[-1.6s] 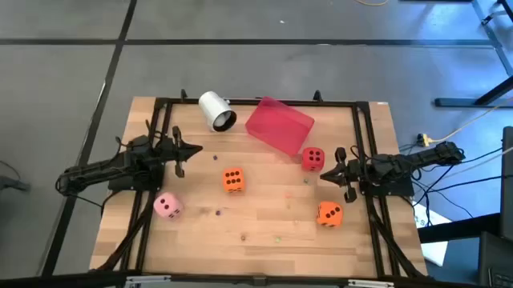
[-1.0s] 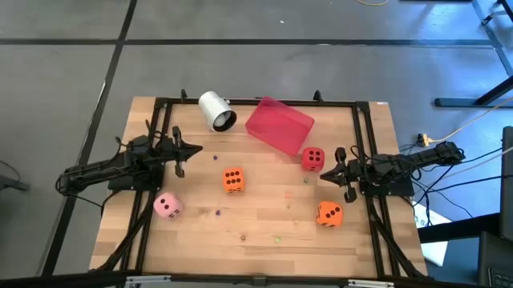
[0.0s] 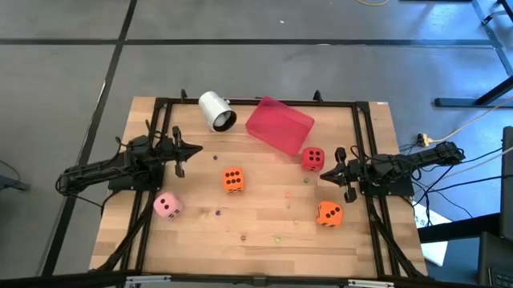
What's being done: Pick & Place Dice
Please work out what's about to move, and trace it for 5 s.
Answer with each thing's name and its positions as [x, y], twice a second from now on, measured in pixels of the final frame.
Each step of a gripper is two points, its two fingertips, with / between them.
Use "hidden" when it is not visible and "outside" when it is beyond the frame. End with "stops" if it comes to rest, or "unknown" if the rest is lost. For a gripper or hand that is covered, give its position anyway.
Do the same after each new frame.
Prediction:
robot's left gripper: [204, 149]/[204, 149] [204, 149]/[204, 149] [204, 149]/[204, 149] [203, 149]/[203, 149] [203, 147]/[203, 147] [203, 149]/[203, 149] [200, 144]/[200, 150] [204, 136]/[204, 150] [206, 123]/[208, 141] [195, 137]/[199, 153] [191, 156]/[196, 171]

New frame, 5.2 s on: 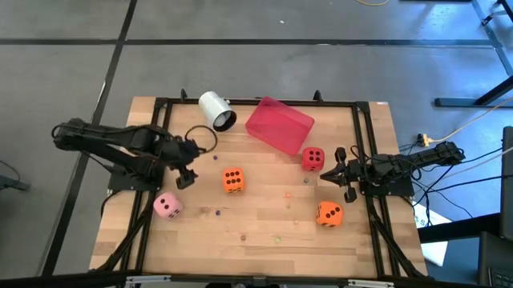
robot's left gripper: [193, 162]/[197, 178] [182, 171]/[187, 187] [173, 181]/[181, 197] [166, 190]/[175, 207] [160, 192]/[171, 211] [158, 193]/[169, 212] [159, 194]/[169, 213] [159, 192]/[169, 210] [158, 193]/[168, 212] [160, 197]/[169, 215] [160, 197]/[169, 215]

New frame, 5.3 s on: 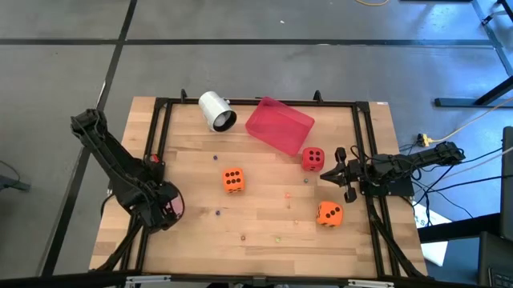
pink die: [170, 206] [170, 206] [172, 209] [200, 185] [227, 161] [259, 138] [268, 128] [266, 127] stops
robot's left gripper: [163, 200]/[172, 218] [164, 201]/[174, 218] [166, 202]/[175, 218] [185, 191]/[192, 207] [224, 153]/[230, 172] [258, 128]/[261, 148] [267, 118]/[269, 135] [262, 116]/[265, 133] stops
robot's right gripper: [320, 178]/[320, 177] [320, 178]/[320, 177] [320, 178]/[320, 177] [320, 178]/[320, 177] [320, 178]/[320, 177] [320, 178]/[320, 177] [320, 178]/[320, 177] [320, 178]/[320, 176] [325, 163]/[325, 161] [335, 135]/[336, 133] [335, 135]/[336, 134]

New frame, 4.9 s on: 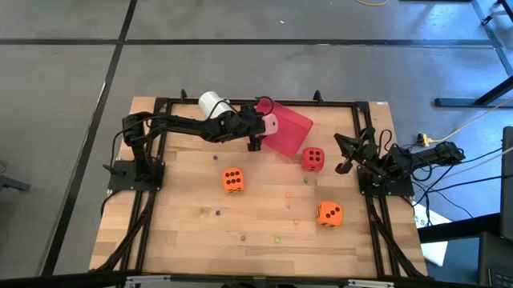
robot's left gripper: [263, 116]/[266, 133] [262, 115]/[266, 132] [261, 112]/[265, 131] [260, 111]/[264, 130] [253, 107]/[261, 127] [225, 115]/[235, 136] [219, 124]/[229, 144] stops
robot's right gripper: [335, 135]/[336, 134] [335, 135]/[336, 134] [335, 135]/[336, 134] [335, 135]/[336, 134] [334, 136]/[335, 135] [332, 142]/[333, 141] [329, 145]/[334, 135] [318, 153]/[326, 136] [309, 160]/[316, 141] [300, 161]/[308, 139] [305, 164]/[310, 142]

